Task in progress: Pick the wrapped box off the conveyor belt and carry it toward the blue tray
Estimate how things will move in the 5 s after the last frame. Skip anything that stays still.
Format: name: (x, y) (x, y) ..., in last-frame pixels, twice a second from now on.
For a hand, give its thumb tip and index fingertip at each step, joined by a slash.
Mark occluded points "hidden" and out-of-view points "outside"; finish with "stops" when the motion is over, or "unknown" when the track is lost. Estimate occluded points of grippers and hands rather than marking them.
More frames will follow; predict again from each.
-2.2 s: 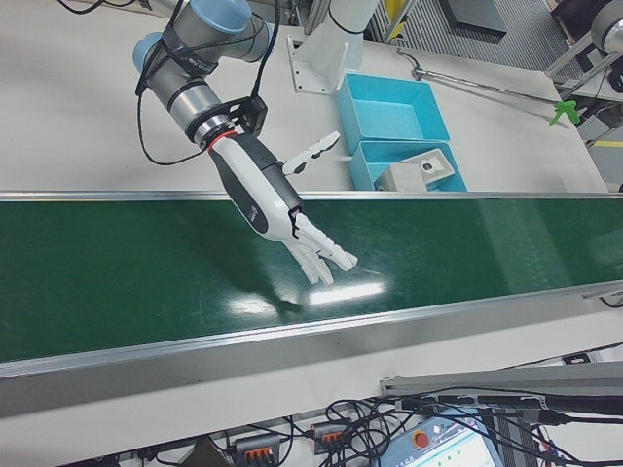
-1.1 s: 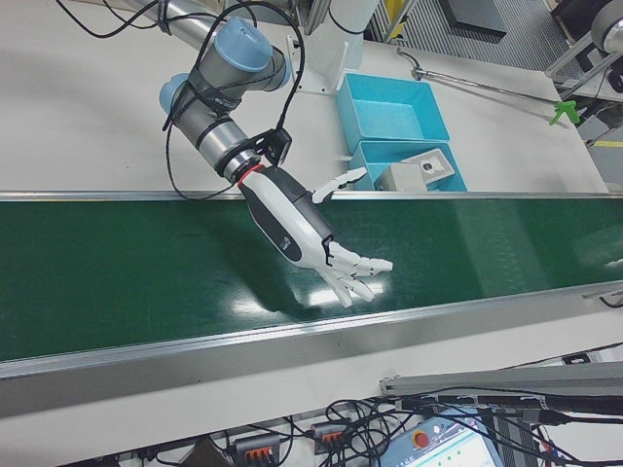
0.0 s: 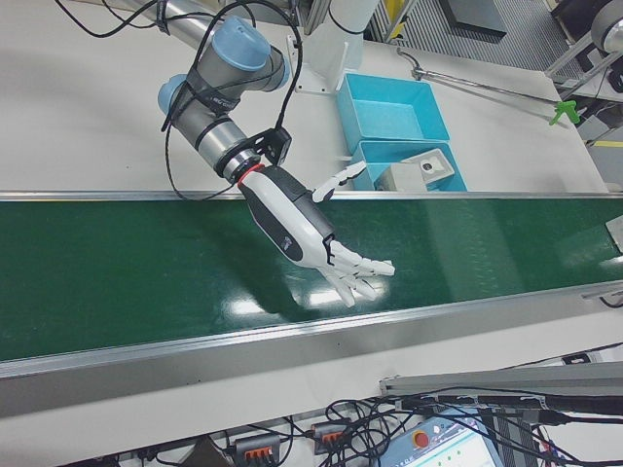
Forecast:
white wrapped box: (617, 232) (613, 231) (609, 231) (605, 230) (600, 229) (595, 228) (590, 227) (584, 227) (576, 227) (567, 227) (557, 227)
white five-fingered robot hand: (365, 164)/(393, 270) (367, 161)/(397, 266) (370, 157)/(400, 261) (373, 153)/(404, 256) (379, 146)/(413, 249) (381, 143)/(412, 250) (382, 142)/(410, 252) (384, 141)/(409, 253) (384, 143)/(408, 253) (382, 145)/(407, 255) (381, 148)/(405, 256)

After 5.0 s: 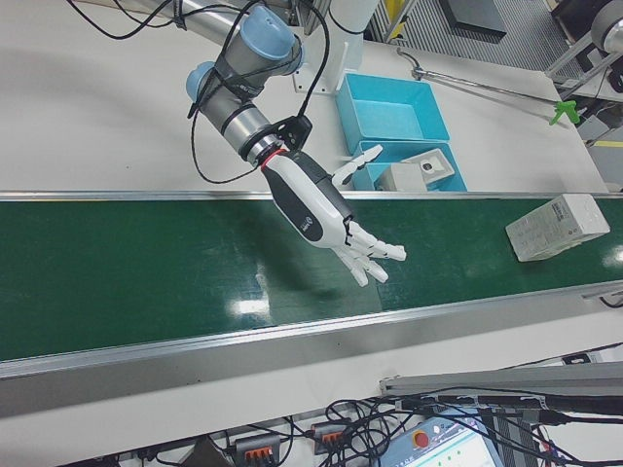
white wrapped box: (557, 227) (545, 227) (533, 227) (521, 228) (509, 228) (495, 229) (481, 229) (466, 230) (451, 230) (437, 230) (423, 230)
white five-fingered robot hand: (381, 148)/(405, 256) (382, 154)/(406, 259) (384, 160)/(406, 262) (386, 167)/(407, 265) (386, 177)/(407, 265) (387, 183)/(407, 266) (389, 183)/(408, 269) stops

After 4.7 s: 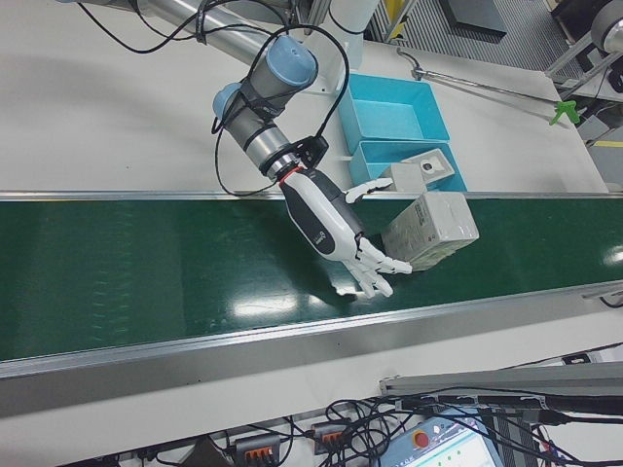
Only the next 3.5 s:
white wrapped box: (430, 231) (417, 229) (430, 196) (451, 154) (461, 124) (446, 122) (430, 121) (421, 120)
white five-fingered robot hand: (392, 181)/(411, 270) (394, 184)/(413, 269) (407, 156)/(433, 239) (423, 118)/(458, 202) (433, 91)/(471, 173) (431, 91)/(457, 168) (428, 91)/(444, 162) (426, 91)/(436, 159)

